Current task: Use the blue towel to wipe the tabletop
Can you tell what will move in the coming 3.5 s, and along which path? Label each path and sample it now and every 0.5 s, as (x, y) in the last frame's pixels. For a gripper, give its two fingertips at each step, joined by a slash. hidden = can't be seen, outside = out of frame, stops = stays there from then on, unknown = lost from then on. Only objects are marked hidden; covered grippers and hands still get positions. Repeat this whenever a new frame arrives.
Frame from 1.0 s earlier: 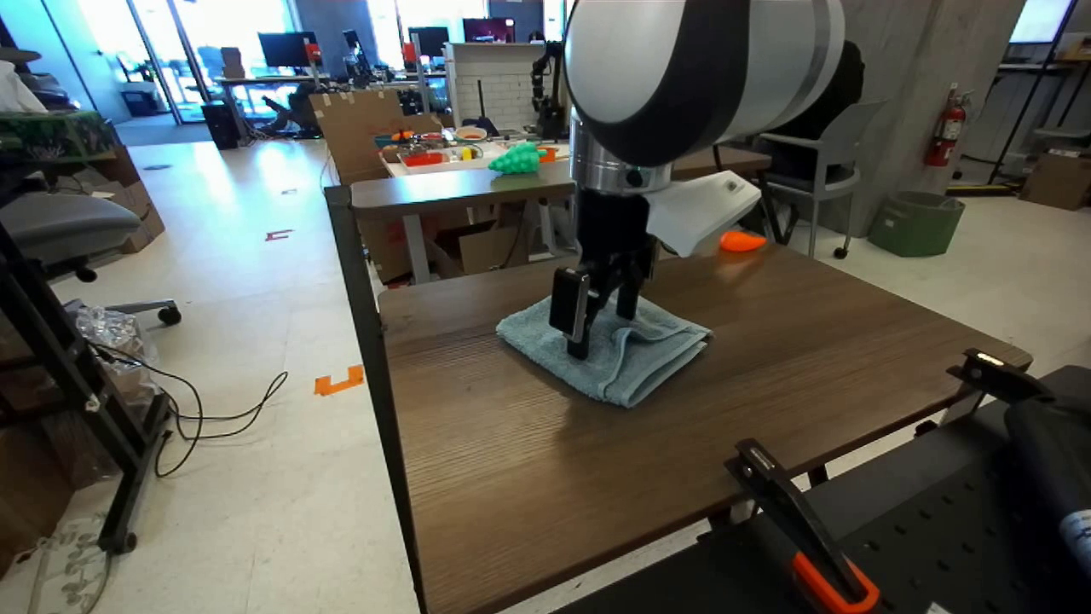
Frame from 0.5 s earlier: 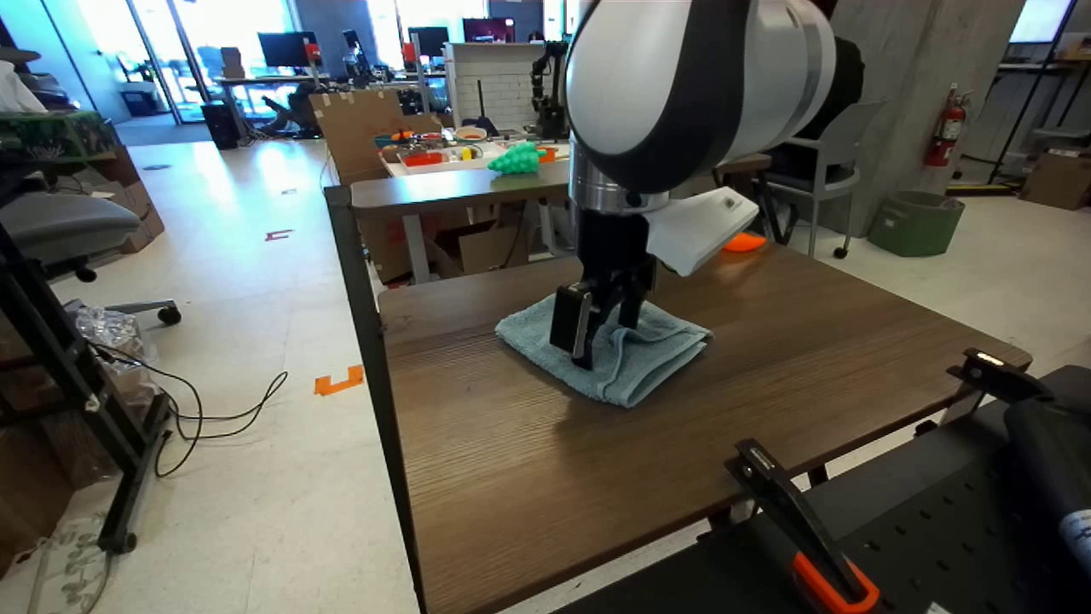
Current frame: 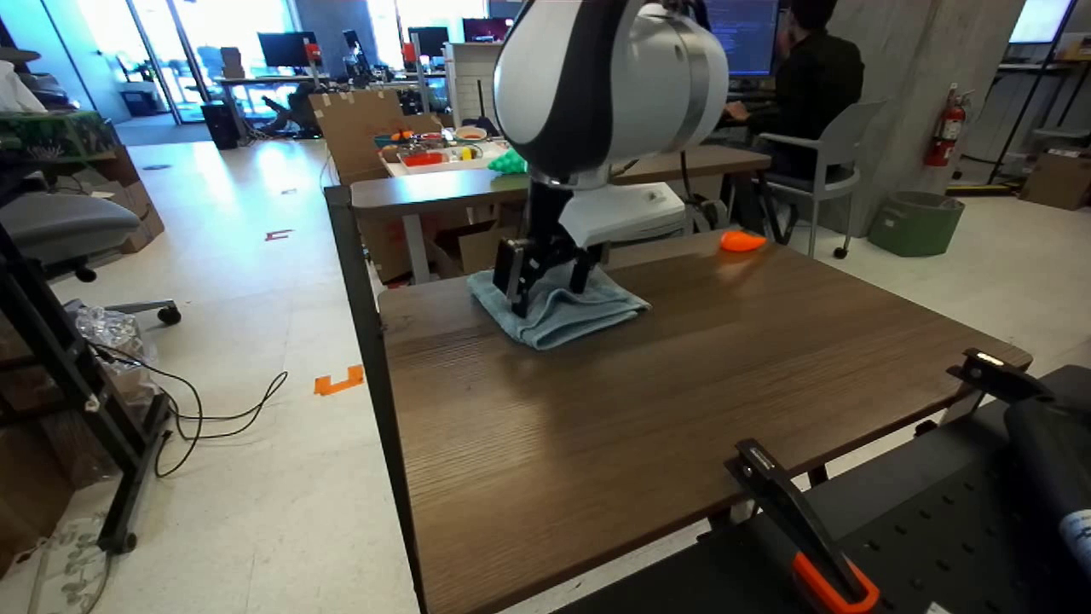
blue towel: (556, 302) (534, 294) (478, 331) (452, 355) (479, 339) (499, 380) (542, 413) (556, 420)
gripper: (575, 293)/(523, 315) (553, 273)/(499, 287) (486, 340)/(431, 374) (459, 348)/(406, 395) (500, 316)/(453, 356) (508, 371)/(475, 432) (584, 370)/(578, 441) (653, 299)/(627, 338)

